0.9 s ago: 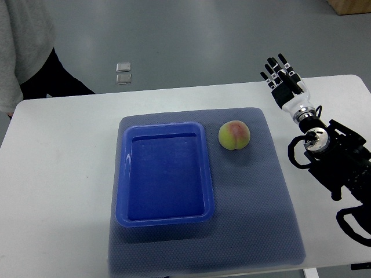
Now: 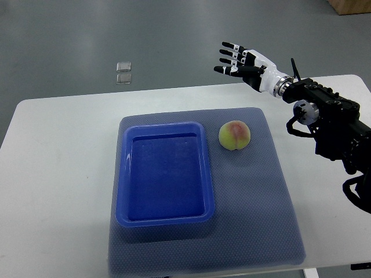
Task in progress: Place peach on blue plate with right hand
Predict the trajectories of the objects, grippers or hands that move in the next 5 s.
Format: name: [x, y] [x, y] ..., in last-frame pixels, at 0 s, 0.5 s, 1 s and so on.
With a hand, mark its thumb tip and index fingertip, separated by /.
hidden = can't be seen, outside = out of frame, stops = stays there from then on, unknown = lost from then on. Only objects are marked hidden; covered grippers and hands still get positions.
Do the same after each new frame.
yellow-red peach: [234, 135] [234, 135] [234, 135] [234, 135] [234, 135] [236, 133] [243, 111] [235, 70] [173, 108] [160, 145] [164, 157]
black and white robot right hand: [215, 69]/[223, 44] [200, 102]/[179, 73] [216, 121]/[187, 94] [234, 139]/[205, 111] [237, 146]/[214, 119] [240, 145]/[221, 124] [246, 125]/[228, 102] [242, 86]/[215, 62] [181, 123]/[155, 100] [165, 159]/[145, 134] [170, 170]/[149, 148]

